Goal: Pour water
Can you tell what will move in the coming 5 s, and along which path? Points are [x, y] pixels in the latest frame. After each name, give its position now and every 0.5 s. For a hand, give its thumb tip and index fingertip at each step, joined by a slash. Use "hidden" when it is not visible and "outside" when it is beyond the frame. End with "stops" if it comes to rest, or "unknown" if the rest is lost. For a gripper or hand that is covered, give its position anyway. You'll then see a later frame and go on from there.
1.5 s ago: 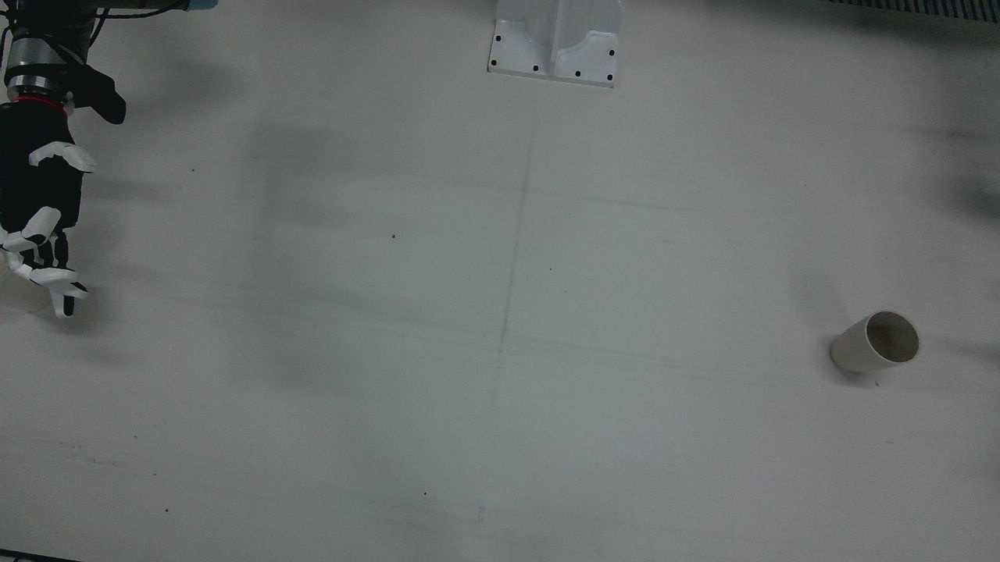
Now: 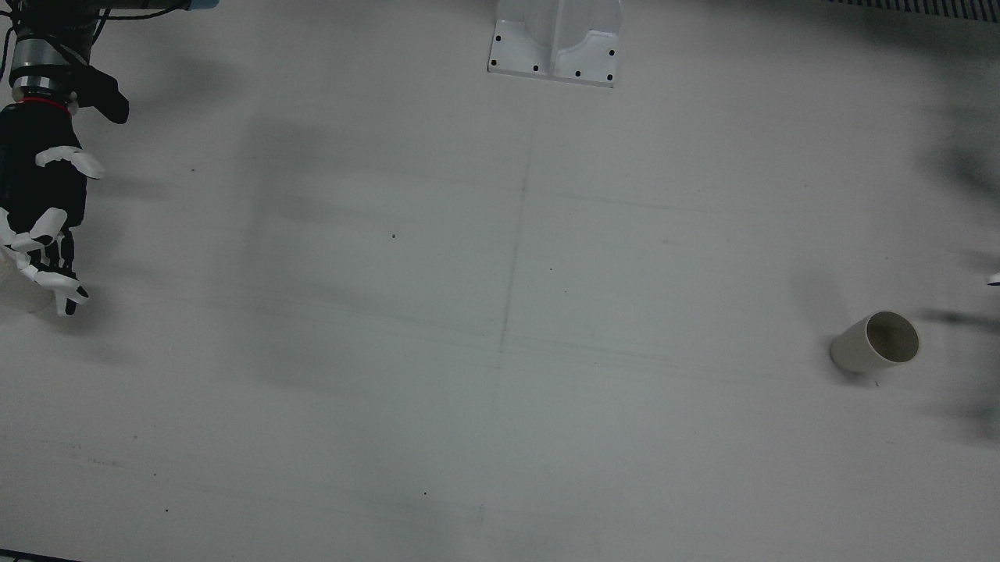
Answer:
right robot hand: [987, 281]/[998, 403] [944, 285]/[977, 404] [913, 289]/[957, 403] [900, 292]/[938, 400] [887, 296]/[920, 397] [864, 296]/[888, 395] [839, 296]/[854, 391] [840, 305]/[860, 383] [840, 314]/[866, 375] [845, 318]/[874, 368] [855, 313]/[884, 363]

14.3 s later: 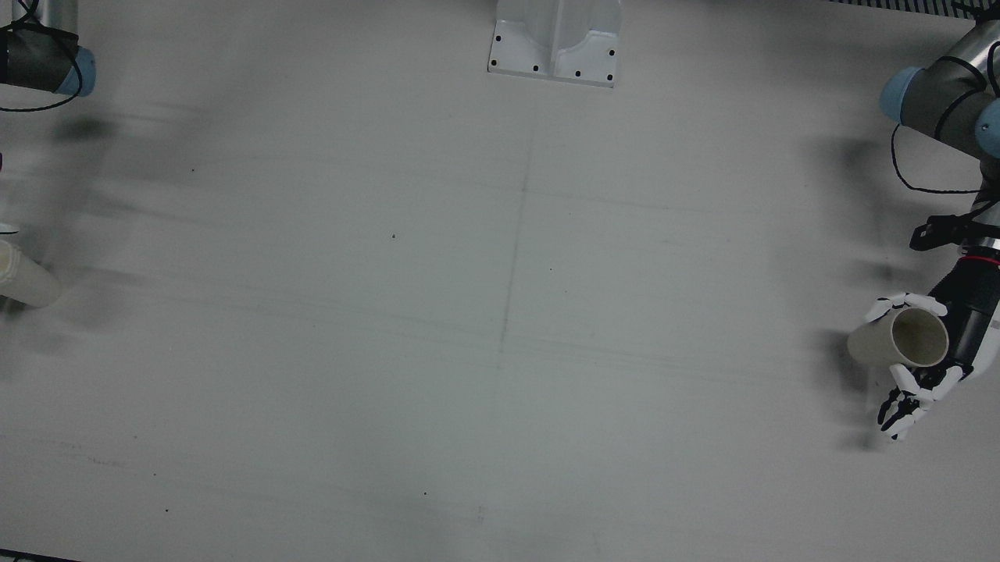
off-white cup: [900, 339] [899, 337] [897, 336] [897, 336] [792, 305] [664, 267] [537, 230] [442, 204] [511, 224] [587, 246] [627, 258]
white paper cup with layered rim: [14, 273] [20, 275] [26, 277] [12, 278] hidden hidden hidden [223, 119] hidden hidden hidden
left robot hand: [19, 231]/[0, 306] [35, 245]/[1, 307] [52, 259]/[3, 309] [45, 262]/[16, 317] outside outside outside [228, 105]/[250, 142] outside outside outside
right robot hand: [866, 318]/[894, 367] [865, 318]/[892, 365] [864, 317]/[891, 364] [864, 317]/[891, 364] [763, 283]/[780, 332] [639, 243]/[646, 293] [516, 202]/[512, 255] [442, 164]/[414, 229] [499, 189]/[484, 250] [561, 218]/[560, 272] [594, 233]/[600, 284]

